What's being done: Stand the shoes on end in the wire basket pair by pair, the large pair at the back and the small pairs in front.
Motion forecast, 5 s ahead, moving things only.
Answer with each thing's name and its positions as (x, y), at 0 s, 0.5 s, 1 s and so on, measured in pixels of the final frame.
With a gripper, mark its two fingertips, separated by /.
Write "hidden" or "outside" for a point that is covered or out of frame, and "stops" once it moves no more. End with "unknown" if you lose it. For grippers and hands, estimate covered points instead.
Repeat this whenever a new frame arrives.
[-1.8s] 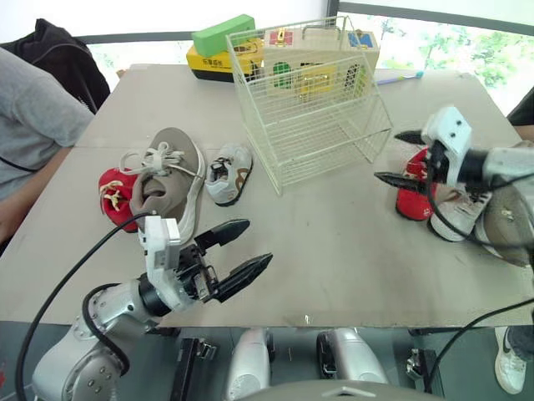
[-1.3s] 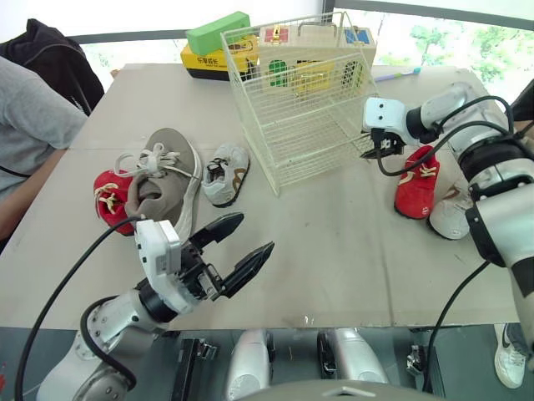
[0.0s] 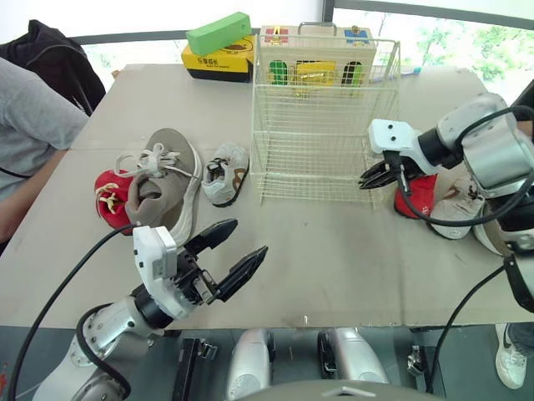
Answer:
large grey sneaker: (164, 187) (165, 188) (167, 187) (170, 186) (168, 182) (265, 95) (300, 61) (294, 62) (287, 62) (289, 65) (285, 51)
left gripper: (237, 221)/(268, 247) (180, 209)/(217, 220) (156, 204)/(187, 207) (154, 202)/(171, 204) (152, 200)/(161, 201) (217, 119)/(226, 139) (255, 87)/(263, 110) (274, 90)/(281, 105) (292, 92)/(298, 99) (291, 89)/(296, 94) (275, 69)/(281, 74)
right gripper: (360, 177)/(360, 187) (341, 177)/(341, 216) (329, 182)/(327, 233) (324, 190)/(316, 241) (320, 180)/(308, 231) (357, 51)/(345, 97) (362, 15)/(353, 50) (347, 40)/(340, 62) (332, 65)/(328, 74) (340, 73)/(332, 81) (377, 71)/(349, 91)

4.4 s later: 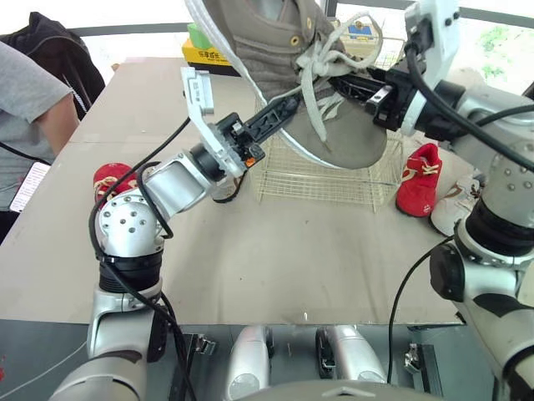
large grey sneaker: (290, 68) (282, 52) (295, 45) (306, 43) (312, 59) (320, 67) (324, 67) (329, 67) (330, 62) (324, 51) (320, 49)
large grey sneaker: (515, 201) hidden hidden (511, 199) (506, 195) (513, 199) (515, 202) (518, 204) (518, 205) (514, 203) (513, 202)
left gripper: (295, 93)/(300, 98) (275, 72)/(280, 77) (277, 59)/(281, 64) (275, 49)/(281, 60) (256, 50)/(275, 85) (253, 47)/(263, 77) (269, 49)/(278, 68) (285, 51)/(293, 58) (293, 40)/(301, 41) (290, 14)/(298, 16) (292, 13)/(299, 17)
right gripper: (332, 75)/(329, 81) (372, 63)/(345, 83) (394, 102)/(366, 124) (411, 135)/(383, 159) (415, 149)/(388, 172) (430, 155)/(401, 175) (424, 152)/(396, 176) (418, 148)/(391, 177) (412, 148)/(385, 179) (404, 155)/(378, 185) (400, 157)/(375, 185)

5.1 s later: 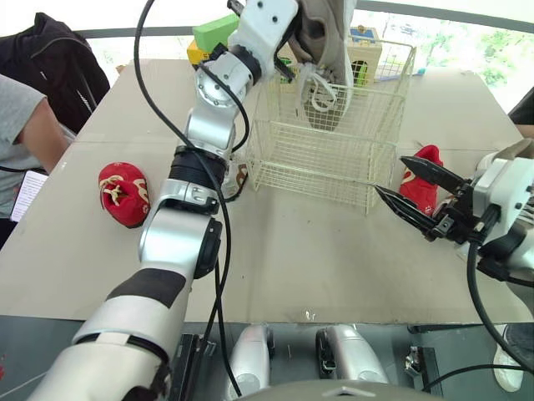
cream wire basket: (329, 124) (329, 124) (330, 125) (329, 125) (331, 124) (326, 124) (321, 124) (318, 124) (317, 123) (312, 120) (314, 118)
large grey sneaker: (320, 49) (314, 55) (309, 65) (305, 64) (307, 64) (301, 65) (294, 65) (290, 65) (289, 65) (282, 62) (283, 59)
large grey sneaker: (512, 202) (513, 203) (515, 205) (513, 203) (515, 205) (510, 203) (503, 200) (499, 198) (502, 191) (466, 87) (396, 13)
small white shoe: (228, 170) (228, 171) (230, 171) (229, 171) (232, 171) (228, 172) (225, 174) (222, 175) (222, 175) (217, 175) (217, 174)
small white shoe: (459, 206) (460, 206) (463, 208) (461, 206) (462, 207) (457, 204) (452, 202) (449, 200) (449, 197) (447, 192) (450, 190)
left gripper: (292, 13)/(300, 17) (288, 20)/(296, 25) (275, 31)/(287, 39) (249, 35)/(276, 53) (315, 151)/(324, 172) (329, 176)/(335, 203) (339, 194)/(344, 226) (342, 200)/(349, 235) (335, 193)/(348, 224) (312, 172)/(331, 197) (266, 149)/(290, 168)
right gripper: (400, 157)/(375, 185) (397, 158)/(373, 187) (393, 160)/(369, 189) (394, 167)/(370, 193) (469, 172)/(442, 189) (483, 187)/(465, 200) (493, 202)/(484, 211) (500, 209)/(498, 215) (504, 200)/(503, 205) outside (374, 22)/(370, 28)

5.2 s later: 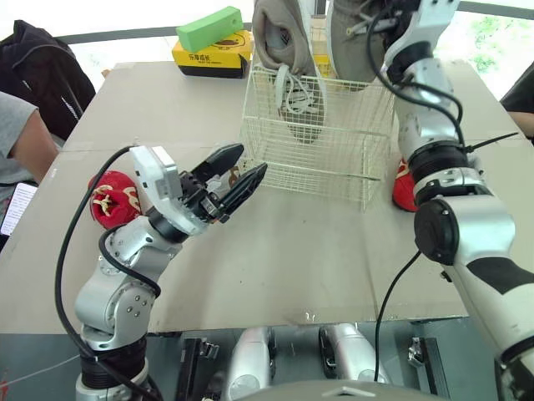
cream wire basket: (319, 118) (315, 120) (315, 121) (318, 121) (320, 122) (323, 122) (325, 122) (327, 123) stops
large grey sneaker: (362, 23) (364, 46) (338, 63) (345, 63) (353, 63) (359, 63) (365, 64) (368, 64) (371, 64) stops
small white shoe: (220, 173) (218, 175) (220, 176) (220, 176) (220, 176) (221, 176) (223, 176) (224, 175) (214, 138) (243, 110) (317, 152)
left gripper: (243, 145)/(267, 165) (238, 145)/(263, 165) (242, 148)/(266, 166) (244, 151)/(268, 168) (247, 153)/(270, 170) (232, 155)/(255, 168) (211, 159)/(232, 167) (215, 174)/(228, 178) (200, 155)/(209, 157) (214, 127)/(217, 135) (268, 147)/(268, 166)
right gripper: (374, 22)/(370, 28) (371, 60)/(366, 65) (387, 77)/(347, 82) (378, 66)/(351, 71) (369, 56)/(355, 61) (387, 59)/(366, 70) (408, 82)/(372, 106) (369, 151)/(348, 193) (346, 172)/(333, 225) (345, 117)/(332, 171) (344, 96)/(335, 141)

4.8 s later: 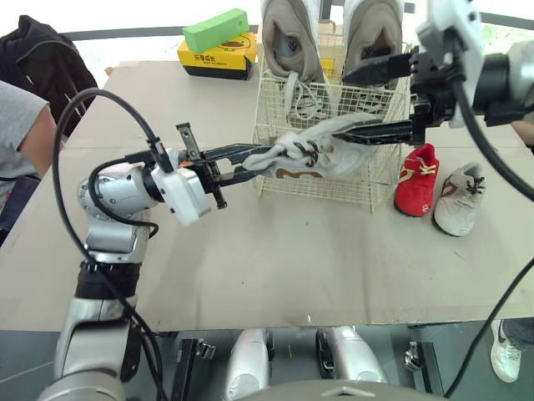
large grey sneaker: (372, 60) (368, 59) (367, 58) (368, 59) (370, 60) (369, 61) (367, 61) (366, 61) (361, 62) stops
small white shoe: (313, 150) (323, 154) (321, 148) (305, 110) (292, 68) (284, 81) (288, 105) (286, 110) (284, 112) stops
left gripper: (271, 148)/(268, 166) (264, 147)/(269, 166) (276, 153)/(285, 166) (295, 136)/(301, 141) (277, 94)/(282, 99) (266, 96)/(271, 102) (256, 110)/(262, 125) (259, 136)/(266, 164) (305, 183)/(312, 214) (325, 202)/(336, 239) (324, 202)/(335, 241)
right gripper: (342, 79)/(332, 134) (348, 122)/(340, 150) (346, 146)/(338, 157) (348, 132)/(332, 145) (376, 130)/(351, 154) (397, 155)/(370, 187) (404, 161)/(375, 192) (427, 169)/(398, 194) (469, 177)/(448, 189) (479, 186)/(475, 191) (480, 190)/(478, 195)

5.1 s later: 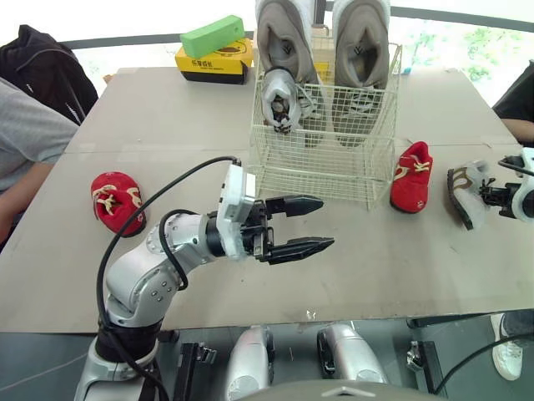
cream wire basket: (323, 121) (320, 121) (322, 121) (328, 124) (329, 124) (325, 124) (329, 124) (327, 124) (336, 124) (338, 124) (326, 124)
large grey sneaker: (290, 62) (286, 63) (288, 62) (294, 64) (297, 64) (292, 64) (297, 64) (295, 63) (304, 63) (305, 62) (293, 63)
small white shoe: (283, 113) (280, 113) (282, 113) (287, 116) (287, 116) (283, 116) (288, 115) (286, 114) (294, 116) (295, 115) (284, 116)
small white shoe: (470, 195) (444, 59) (390, 62) (360, 109) (341, 121) (330, 130) (332, 130) (350, 128) (366, 137) (374, 138) (364, 139)
left gripper: (324, 202)/(335, 241) (303, 186)/(320, 216) (275, 181)/(294, 205) (259, 183)/(280, 205) (260, 182)/(280, 202) (265, 186)/(285, 208) (261, 192)/(281, 214) (261, 191)/(282, 214) (264, 189)/(284, 212) (234, 184)/(257, 200) (108, 207)/(144, 200)
right gripper: (481, 190)/(480, 195) (468, 55)/(461, 61) (415, 65)/(403, 69) (384, 110)/(373, 114) (388, 114)/(347, 133) (359, 105)/(325, 133) (337, 110)/(325, 120) (357, 109)/(350, 116) (374, 114)/(369, 124) (403, 113)/(379, 130) (336, 140)/(321, 189)

